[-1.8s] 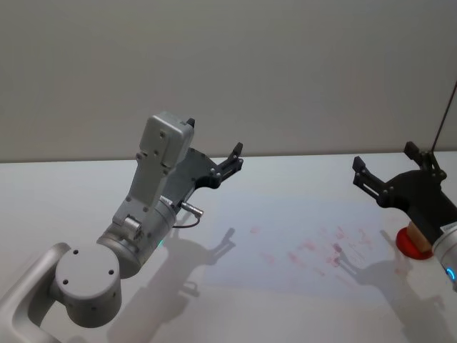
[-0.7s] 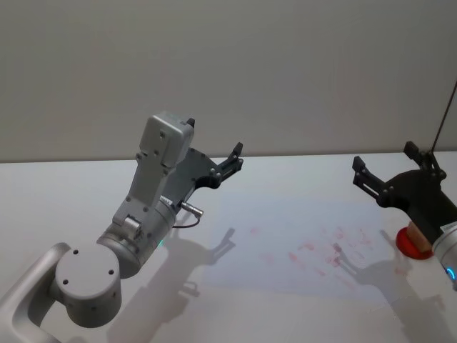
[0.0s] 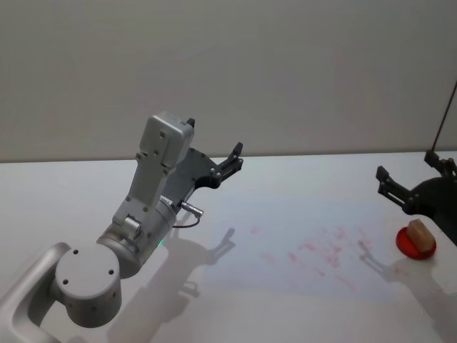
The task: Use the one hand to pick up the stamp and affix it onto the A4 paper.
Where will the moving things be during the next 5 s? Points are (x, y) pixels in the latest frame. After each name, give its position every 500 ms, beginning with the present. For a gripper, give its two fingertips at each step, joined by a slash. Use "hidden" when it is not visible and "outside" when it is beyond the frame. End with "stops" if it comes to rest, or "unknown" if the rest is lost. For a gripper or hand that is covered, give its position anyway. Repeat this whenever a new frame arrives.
brown rectangular stamp: (421, 236) (421, 236) (421, 236) (421, 236) (421, 236) (421, 236) (421, 236) (421, 236) (425, 234) (416, 227) (382, 223)
robot's right gripper: (379, 173)/(425, 158) (399, 194)/(443, 177) (408, 211)/(452, 196) (413, 220)/(456, 206) (411, 226)/(453, 213) (406, 231)/(447, 219) (401, 234)/(442, 223) (405, 234)/(434, 226) (415, 232)/(426, 229) (408, 225)/(417, 223) (375, 221)/(384, 217)

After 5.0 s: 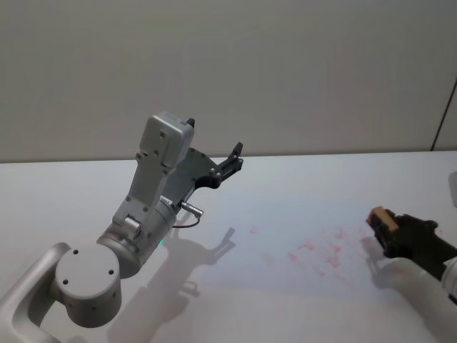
brown rectangular stamp: (382, 223) (332, 240) (281, 256) (263, 262) (253, 265) (250, 265) (249, 265) (247, 267) (240, 262) (241, 244) (268, 227)
robot's right gripper: (375, 221)/(384, 217) (319, 235)/(327, 230) (268, 256)/(276, 249) (249, 264)/(256, 257) (242, 265)/(250, 259) (241, 266)/(248, 260) (240, 266)/(248, 260) (238, 268)/(246, 262) (232, 268)/(240, 261) (222, 244)/(230, 238) (254, 222)/(263, 216)

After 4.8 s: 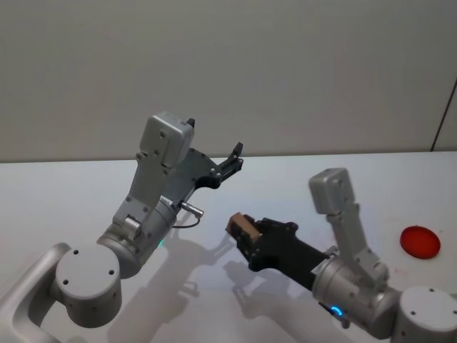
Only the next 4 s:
brown rectangular stamp: (243, 229) (304, 225) (365, 222) (416, 220) (428, 224) (428, 227) (426, 231) (423, 235) (423, 235)
robot's right gripper: (233, 230)/(241, 224) (299, 214)/(308, 209) (370, 211)/(380, 208) (409, 218)/(419, 215) (421, 221)/(431, 218) (422, 223)/(432, 220) (417, 228)/(426, 225) (407, 232)/(431, 224) (399, 226)/(441, 213)

